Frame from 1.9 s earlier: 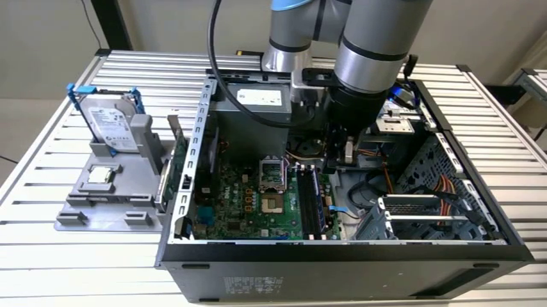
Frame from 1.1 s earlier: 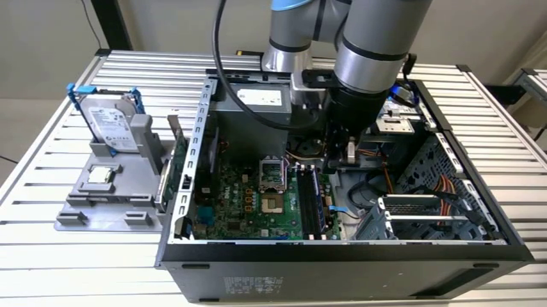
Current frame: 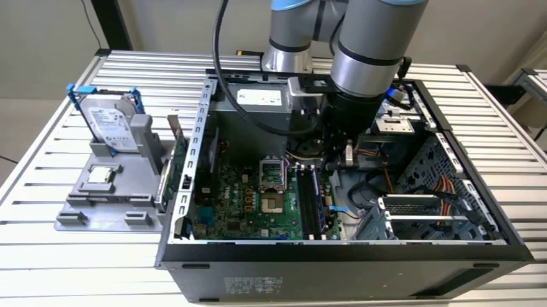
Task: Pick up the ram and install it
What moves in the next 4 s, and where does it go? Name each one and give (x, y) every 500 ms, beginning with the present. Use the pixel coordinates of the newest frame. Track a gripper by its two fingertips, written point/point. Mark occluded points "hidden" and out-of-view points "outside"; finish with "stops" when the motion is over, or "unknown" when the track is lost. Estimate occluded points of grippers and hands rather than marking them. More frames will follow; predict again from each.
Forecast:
gripper: (326, 173)/(326, 173) (324, 178)/(324, 178) (324, 190)/(324, 190) (325, 195)/(325, 195) (324, 197)/(324, 197) (323, 200)/(323, 200) (322, 202)/(322, 202) (324, 197)/(324, 197) (327, 190)/(327, 190)

